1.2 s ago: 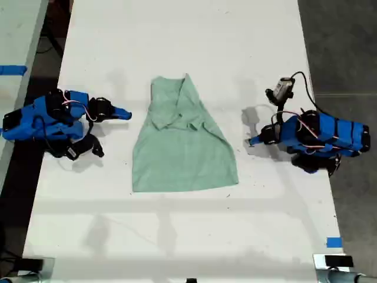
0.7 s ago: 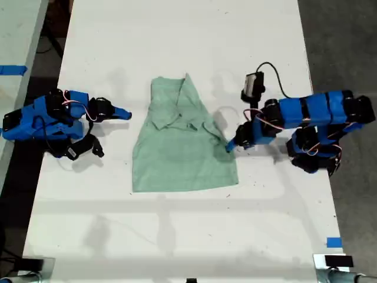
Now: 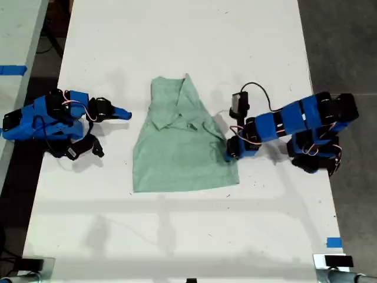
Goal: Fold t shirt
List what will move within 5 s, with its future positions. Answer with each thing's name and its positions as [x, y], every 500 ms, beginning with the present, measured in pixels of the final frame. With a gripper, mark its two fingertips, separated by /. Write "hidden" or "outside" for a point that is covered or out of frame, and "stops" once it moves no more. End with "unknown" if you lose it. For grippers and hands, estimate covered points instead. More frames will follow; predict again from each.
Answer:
robot's right gripper: [237, 156]/[232, 156] [233, 151]/[231, 151] [201, 155]/[200, 155] [195, 157]/[182, 161] [233, 147]/[232, 147] [252, 152]/[251, 153] [253, 142]/[252, 142] stops

